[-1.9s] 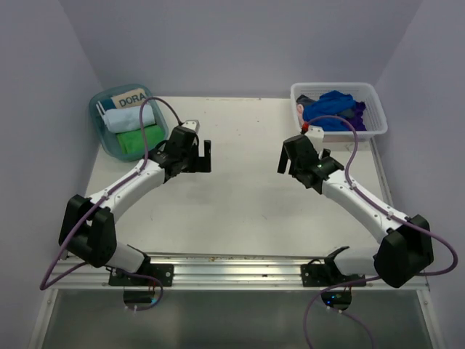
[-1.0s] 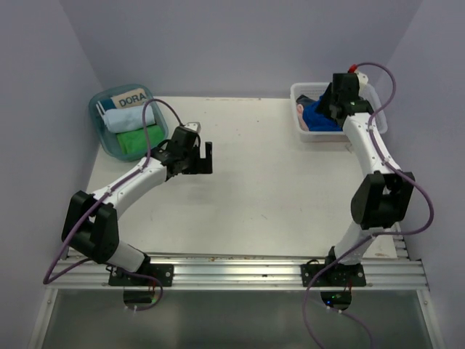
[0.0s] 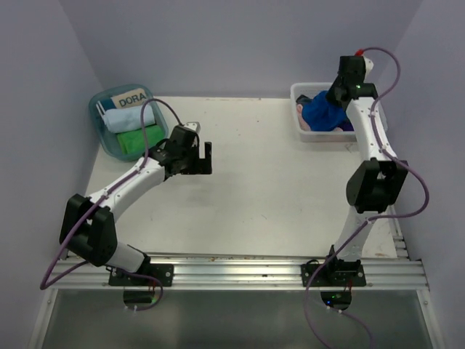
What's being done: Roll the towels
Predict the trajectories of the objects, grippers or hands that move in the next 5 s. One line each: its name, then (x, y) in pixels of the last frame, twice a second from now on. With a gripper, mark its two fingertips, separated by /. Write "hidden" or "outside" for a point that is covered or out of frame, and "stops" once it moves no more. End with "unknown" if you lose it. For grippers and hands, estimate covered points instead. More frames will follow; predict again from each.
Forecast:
blue towel: (324, 111) (324, 100) (304, 113) (265, 147) (241, 169) stops
dark grey towel: (322, 108) (320, 147) (320, 166) (320, 168) (320, 169) (322, 168) (319, 129) (316, 124) stops
robot's left gripper: (187, 169)/(211, 169) (187, 154)/(211, 154) (186, 146)/(211, 146) (180, 145)/(205, 144) (187, 149)/(211, 149) (203, 163)/(226, 165) (207, 170)/(230, 172) (205, 178)/(228, 180) (213, 189)/(230, 191) (223, 189)/(225, 189) (209, 185)/(226, 186)
robot's right gripper: (333, 100)/(333, 100) (352, 55)/(352, 55) (340, 52)/(340, 52) (267, 112)/(291, 114) (304, 161)/(329, 166) (313, 166)/(313, 166) (343, 82)/(343, 82) (326, 92)/(345, 102) (296, 126)/(318, 133) (269, 177)/(289, 179) (269, 186)/(279, 187)

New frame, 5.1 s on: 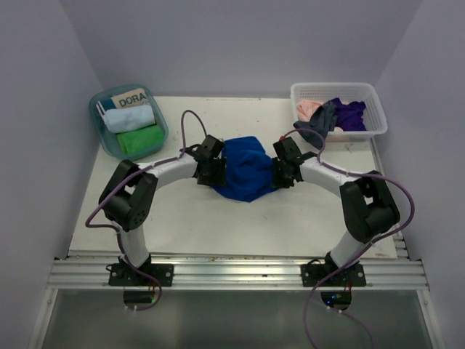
blue towel: (241, 169) (234, 136) (220, 113) (232, 184) (232, 185) (231, 184) (230, 182) (227, 168) (235, 169) (247, 186) (254, 195)
robot's left gripper: (211, 184)/(224, 185) (209, 141)/(209, 141) (189, 99)/(194, 99) (187, 154)/(203, 152) (178, 163)/(193, 160) (186, 168)/(199, 165) (194, 163)/(194, 163) (194, 136)/(194, 136) (188, 183)/(198, 181) (191, 175)/(201, 174) (196, 184)/(207, 183)
robot's right gripper: (272, 186)/(275, 187) (266, 134)/(266, 134) (283, 108)/(283, 108) (299, 177)/(309, 179) (284, 193)/(297, 195) (273, 209)/(288, 210) (276, 209)/(276, 209) (284, 189)/(284, 189) (313, 191)/(315, 192) (309, 200)/(318, 202) (307, 198)/(317, 200)

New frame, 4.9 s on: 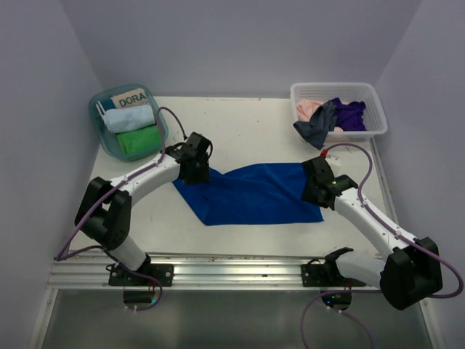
blue towel: (254, 195) (254, 195) (254, 195) (252, 192) (251, 190) (249, 186) (242, 155) (251, 137) (250, 174) (245, 198) (243, 197)
robot's left gripper: (195, 183)/(207, 181) (201, 188)/(205, 187) (202, 190)/(202, 190) (172, 173)/(172, 173) (169, 184)/(169, 184) (168, 184)/(168, 184) (160, 122)/(160, 122) (137, 97)/(137, 97) (93, 122)/(93, 122) (148, 144)/(148, 144) (167, 156)/(167, 156)
robot's right gripper: (308, 198)/(317, 200) (307, 198)/(317, 201) (307, 198)/(317, 201) (313, 210)/(324, 216) (311, 217)/(320, 224) (317, 214)/(317, 214) (330, 144)/(330, 144) (369, 115)/(369, 115) (408, 149)/(408, 149) (344, 165)/(344, 165) (317, 165)/(317, 165)

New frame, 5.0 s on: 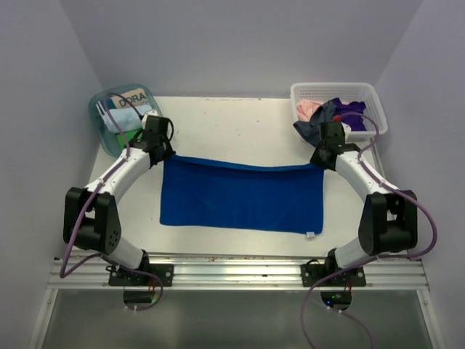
blue towel: (243, 196) (241, 198) (242, 201) (242, 202) (241, 203) (242, 205) (242, 207) (242, 207) (231, 208) (222, 208) (234, 205)
robot's left gripper: (166, 154)/(166, 154) (163, 171)/(163, 171) (161, 189)/(161, 189) (161, 191)/(161, 191) (159, 194)/(159, 194) (160, 199)/(160, 199) (158, 205)/(169, 200) (180, 194)/(188, 192) (174, 194)/(181, 190) (155, 197)/(163, 193) (155, 199)/(163, 194)
robot's right gripper: (318, 163)/(318, 163) (321, 182)/(321, 182) (318, 210)/(318, 210) (312, 214)/(312, 214) (317, 217)/(317, 217) (319, 220)/(319, 220) (314, 215)/(322, 220) (311, 206)/(313, 207) (299, 206)/(300, 206) (299, 201)/(310, 205) (300, 215)/(300, 215)

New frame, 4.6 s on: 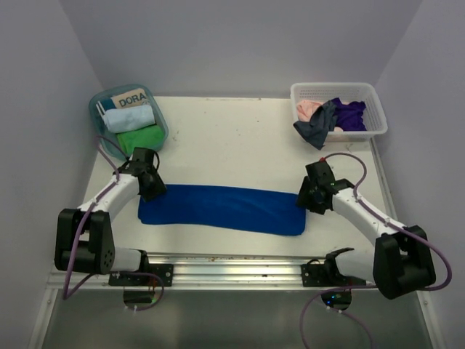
blue towel: (222, 208) (236, 205) (250, 202) (244, 201) (231, 202) (224, 204) (222, 204) stops
robot's left gripper: (155, 197)/(163, 192) (156, 200)/(164, 195) (186, 201)/(193, 198) (172, 182)/(180, 179) (174, 204)/(181, 201) (177, 203)/(184, 200) (177, 203)/(184, 200) (178, 202)/(185, 199) (178, 202)/(185, 199) (166, 199)/(175, 196) (178, 196)/(190, 194)
robot's right gripper: (298, 205)/(310, 209) (301, 215)/(301, 215) (322, 192)/(322, 192) (298, 174)/(298, 174) (247, 178)/(247, 178) (209, 189)/(209, 189) (200, 194)/(200, 194) (193, 196)/(193, 196) (188, 197)/(189, 197) (196, 186)/(206, 182) (238, 193)/(246, 191)

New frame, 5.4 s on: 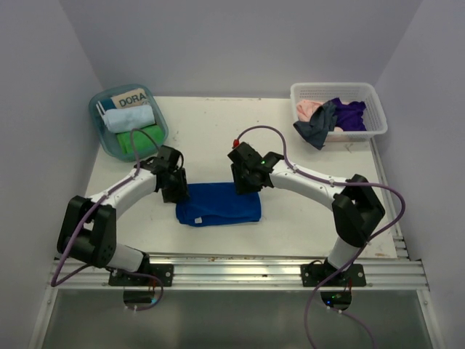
blue towel: (219, 204) (219, 204) (217, 200) (215, 201) (215, 201) (222, 198) (229, 193) (233, 189) stops
robot's left gripper: (179, 201)/(189, 199) (183, 202)/(184, 202) (185, 188)/(185, 188) (175, 195)/(182, 193) (180, 200)/(185, 198) (189, 189)/(193, 189) (218, 155)/(224, 155) (210, 178)/(215, 178) (210, 171)/(215, 171) (208, 171)/(213, 171) (217, 216)/(220, 216)
robot's right gripper: (238, 193)/(246, 191) (238, 192)/(246, 190) (240, 189)/(247, 188) (244, 190)/(247, 190) (250, 188)/(252, 187) (258, 203)/(259, 203) (254, 207)/(258, 206) (255, 204)/(257, 203) (250, 213)/(252, 213) (248, 205)/(250, 205) (252, 218)/(254, 218)

